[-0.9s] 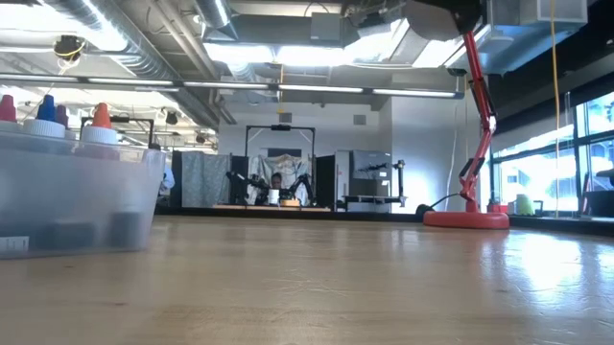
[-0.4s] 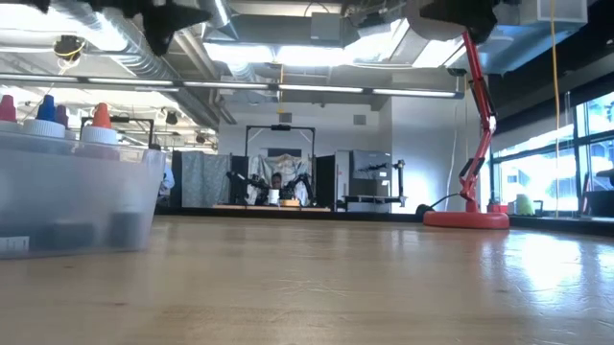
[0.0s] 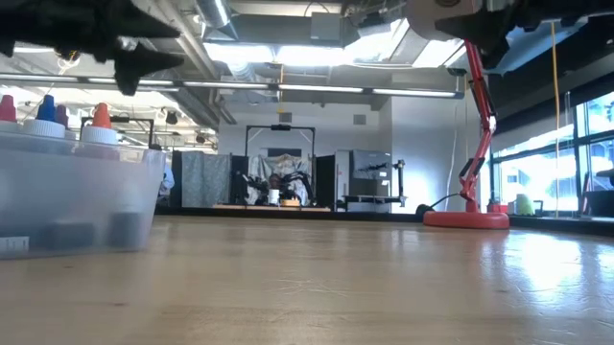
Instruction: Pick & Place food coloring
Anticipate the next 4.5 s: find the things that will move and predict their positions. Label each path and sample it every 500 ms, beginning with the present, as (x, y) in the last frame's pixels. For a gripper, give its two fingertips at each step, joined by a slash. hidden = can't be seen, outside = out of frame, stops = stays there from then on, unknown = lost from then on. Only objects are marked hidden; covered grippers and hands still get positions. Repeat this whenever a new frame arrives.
robot's left gripper: (185, 58)/(181, 33) (170, 78)/(165, 55) (167, 97)/(165, 77) (166, 103)/(163, 84) stops
robot's right gripper: outside/(433, 25) outside/(448, 30) outside/(462, 31) (479, 35)/(465, 64) (484, 71)/(477, 93) (484, 81)/(477, 99) stops

